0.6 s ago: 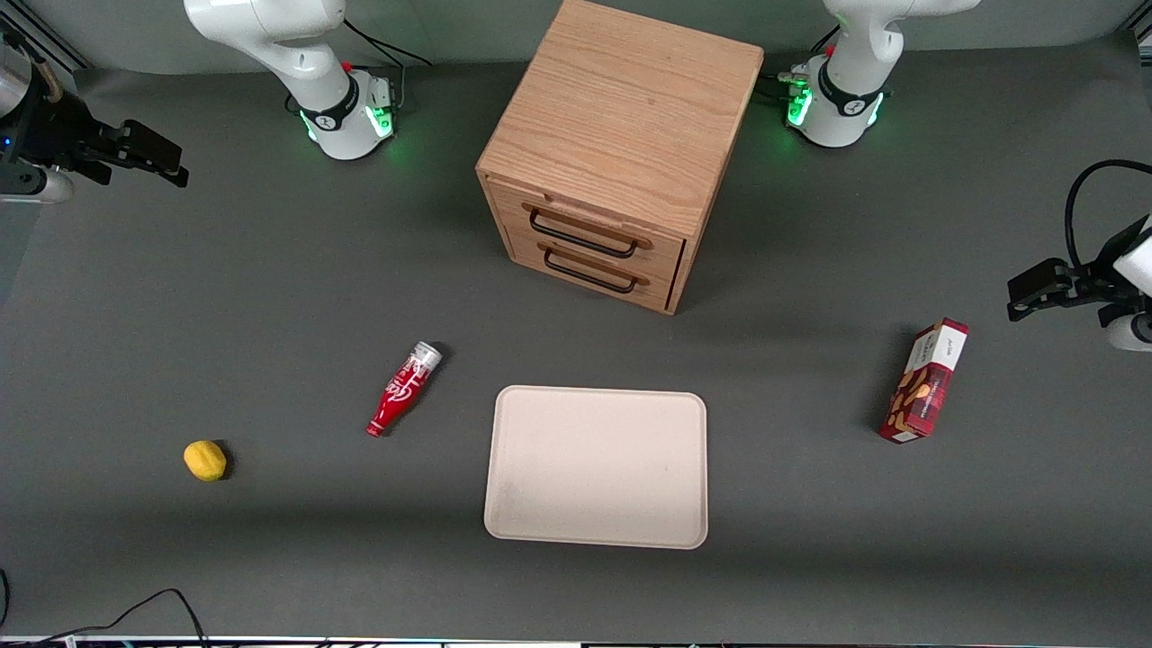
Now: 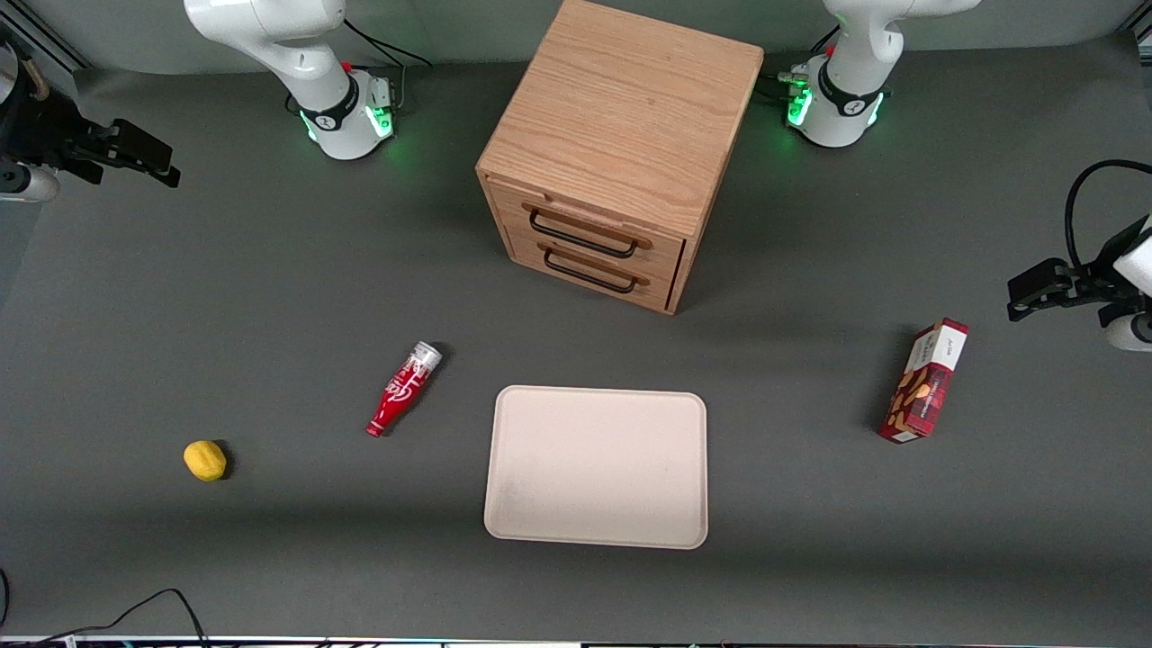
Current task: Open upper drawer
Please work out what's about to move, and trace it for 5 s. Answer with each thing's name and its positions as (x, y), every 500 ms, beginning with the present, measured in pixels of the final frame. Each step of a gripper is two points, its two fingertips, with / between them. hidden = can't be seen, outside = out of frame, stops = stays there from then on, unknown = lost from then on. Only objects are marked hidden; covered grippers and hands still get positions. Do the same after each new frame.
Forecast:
wooden upper drawer with black handle: (603, 169) (603, 169) (603, 169) (603, 169) (603, 169) (603, 169) (603, 169) (602, 171) (595, 190) (584, 214) (575, 235)
gripper: (105, 178)/(175, 181) (155, 176)/(223, 166) (304, 216)/(348, 160) (474, 260)/(502, 201) (530, 285)/(554, 230) (549, 283)/(572, 231) (559, 277)/(582, 225) (559, 287)/(583, 237) (554, 313)/(580, 264) (538, 340)/(566, 292) (527, 362)/(558, 315)

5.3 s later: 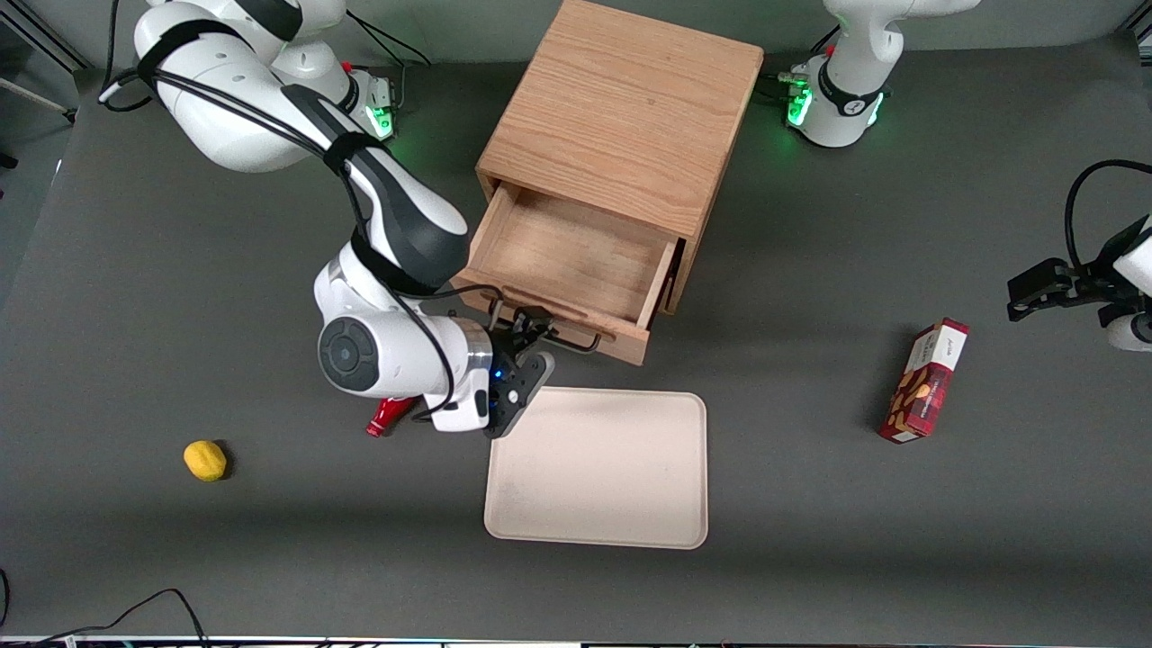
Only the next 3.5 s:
wooden upper drawer with black handle: (571, 247) (563, 265) (554, 287) stops
gripper: (523, 378)/(554, 332) (509, 400)/(542, 355) (489, 425)/(524, 381) (477, 434)/(513, 389) (356, 392)/(408, 337) (234, 308)/(312, 277) (161, 219)/(243, 216) (129, 183)/(196, 193)

